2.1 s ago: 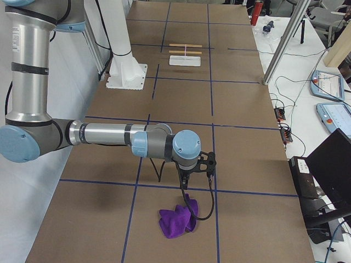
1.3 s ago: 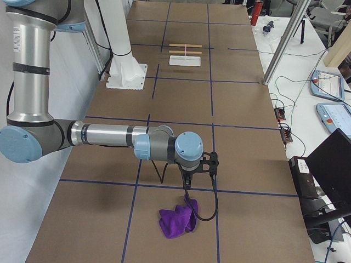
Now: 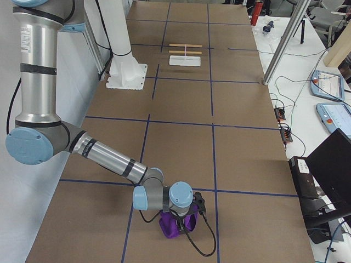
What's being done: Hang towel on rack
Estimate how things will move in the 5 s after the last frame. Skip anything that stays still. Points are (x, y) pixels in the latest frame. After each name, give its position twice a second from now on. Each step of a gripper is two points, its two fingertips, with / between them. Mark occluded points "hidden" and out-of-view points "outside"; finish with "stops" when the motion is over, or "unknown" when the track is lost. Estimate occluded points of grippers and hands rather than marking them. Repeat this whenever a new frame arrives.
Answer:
purple towel: (179, 219) (178, 219) (196, 194) (214, 163) (221, 122) (229, 81) (221, 62) (215, 48) (211, 46) (208, 43) (207, 42)
robot's left gripper: outside outside outside outside outside (217, 0)/outside (215, 13)/(220, 5) (208, 26)/(214, 17) (201, 34)/(207, 26) (200, 34)/(206, 27) (202, 35)/(206, 29)
robot's right gripper: (175, 208)/(180, 227) (177, 213)/(180, 224) (191, 202)/(191, 203) (218, 163)/(218, 164) (232, 120)/(233, 121) (231, 77)/(232, 77) (219, 53)/(220, 54) (216, 44)/(216, 45) (213, 43)/(213, 43) (208, 40)/(208, 41) (207, 39)/(207, 39)

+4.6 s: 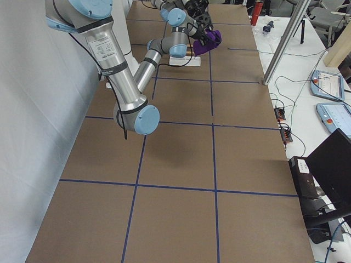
purple towel: (207, 42) (207, 42) (206, 42) (206, 41) (205, 45) (203, 52) (202, 58) (202, 52) (202, 53) (202, 53) (193, 49)
robot's left gripper: (201, 34)/(206, 27) (203, 35)/(207, 29) (204, 34)/(208, 28) (205, 34)/(209, 28) (206, 32)/(208, 30) (207, 31)/(207, 31) (208, 30)/(208, 30) (208, 30)/(208, 30) (207, 30)/(208, 29) (203, 29)/(203, 29) (192, 30)/(192, 30)
robot's right gripper: (208, 39)/(208, 40) (207, 39)/(207, 39) (207, 39)/(207, 39) (206, 38)/(207, 39) (206, 38)/(207, 39) (206, 38)/(206, 39) (204, 34)/(207, 41) (202, 30)/(207, 44) (200, 37)/(204, 51) (202, 57)/(207, 71) (204, 83)/(209, 97)

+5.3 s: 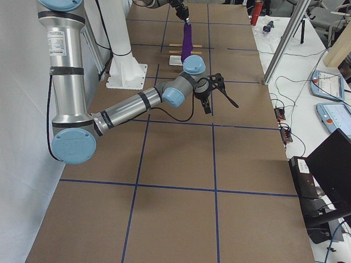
purple towel: (187, 46) (188, 46) (189, 45) (190, 47) (189, 54) stops
robot's left gripper: (189, 25)/(189, 25) (189, 20)/(189, 20) (191, 19)/(191, 19) (194, 22)/(194, 22) (194, 29)/(194, 31) (192, 27)/(195, 34) (196, 19)/(197, 29) (205, 9)/(204, 20) (211, 4)/(211, 12) outside/(210, 1) outside/(204, 1)
robot's right gripper: (204, 97)/(208, 111) (202, 104)/(207, 118) (202, 105)/(207, 119) (202, 105)/(207, 119) (203, 104)/(208, 118) (203, 106)/(207, 120) (196, 121)/(201, 135) (192, 145)/(199, 160) (193, 153)/(199, 170) (194, 153)/(199, 170) (197, 154)/(200, 172)

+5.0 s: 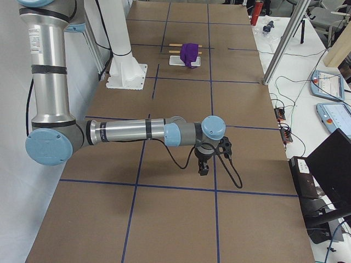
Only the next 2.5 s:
robot's right gripper: (197, 154)/(200, 171) (199, 154)/(201, 171) (200, 158)/(200, 176) (201, 164)/(200, 184) (198, 163)/(197, 183) (195, 164)/(193, 184)

